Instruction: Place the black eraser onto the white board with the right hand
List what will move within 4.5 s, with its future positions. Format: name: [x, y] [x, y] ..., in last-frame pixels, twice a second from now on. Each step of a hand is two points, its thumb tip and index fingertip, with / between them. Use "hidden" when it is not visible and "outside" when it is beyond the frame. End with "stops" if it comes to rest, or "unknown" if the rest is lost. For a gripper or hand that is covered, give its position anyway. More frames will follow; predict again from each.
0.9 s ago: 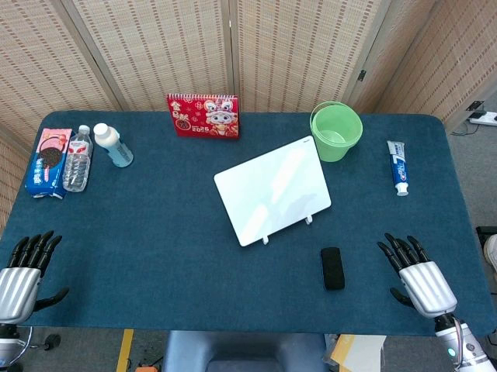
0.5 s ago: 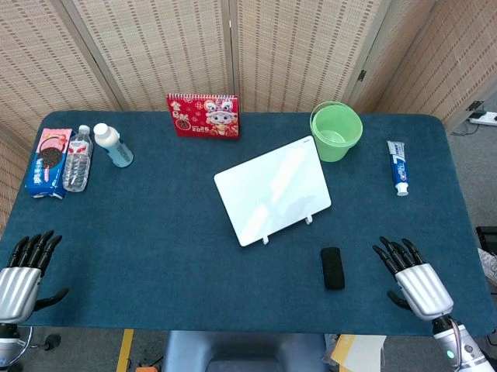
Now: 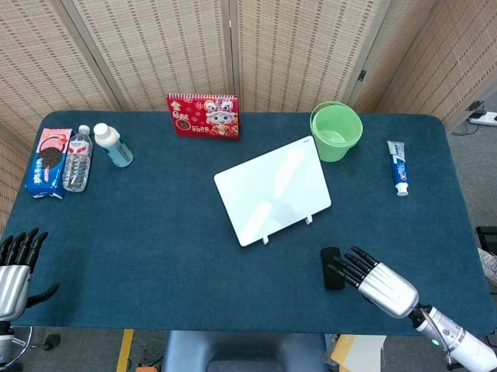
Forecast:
black eraser: [332, 268] [332, 268] [332, 268] [332, 268] [331, 265] [323, 246] [289, 209] [273, 197] stops
left robot hand: [58, 284]/[47, 232] [64, 288]/[57, 236] [64, 288]/[55, 236] [62, 288]/[51, 236] [59, 288]/[47, 235] [58, 287]/[45, 235] [58, 290]/[45, 237] [56, 290]/[42, 238] [55, 291]/[40, 237] [61, 291]/[47, 238]
right robot hand: [349, 285]/[328, 267] [344, 284]/[329, 272] [340, 281]/[313, 270] [340, 280]/[316, 274] [339, 277]/[317, 274] [329, 259]/[308, 257] [292, 224]/[274, 216] [276, 211]/[259, 193] [270, 213]/[252, 184] [332, 249]/[311, 211]

